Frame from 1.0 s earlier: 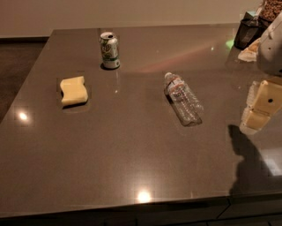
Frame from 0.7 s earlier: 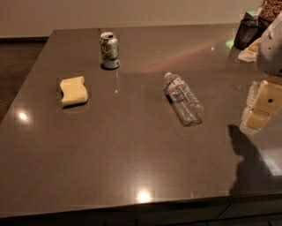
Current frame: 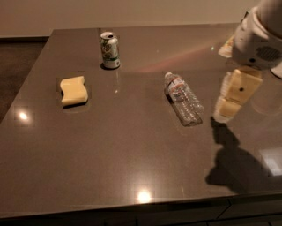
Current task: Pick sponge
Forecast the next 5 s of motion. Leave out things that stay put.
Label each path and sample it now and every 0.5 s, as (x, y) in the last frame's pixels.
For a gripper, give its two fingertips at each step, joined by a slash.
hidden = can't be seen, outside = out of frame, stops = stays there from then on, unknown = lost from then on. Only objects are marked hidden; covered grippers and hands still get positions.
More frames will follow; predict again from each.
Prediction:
yellow sponge: (74, 91) (74, 91) (74, 91) (74, 91) (74, 91) (74, 91) (74, 91) (74, 91) (74, 91) (73, 90) (73, 82)
robot gripper: (220, 120)/(221, 53) (184, 110)/(193, 50) (154, 105)/(167, 50) (126, 103)/(143, 51) (107, 105)/(125, 54) (96, 108)/(113, 57) (86, 109)/(103, 60) (78, 110)/(93, 66) (70, 110)/(83, 71) (73, 104)/(79, 87) (75, 96)/(81, 80)

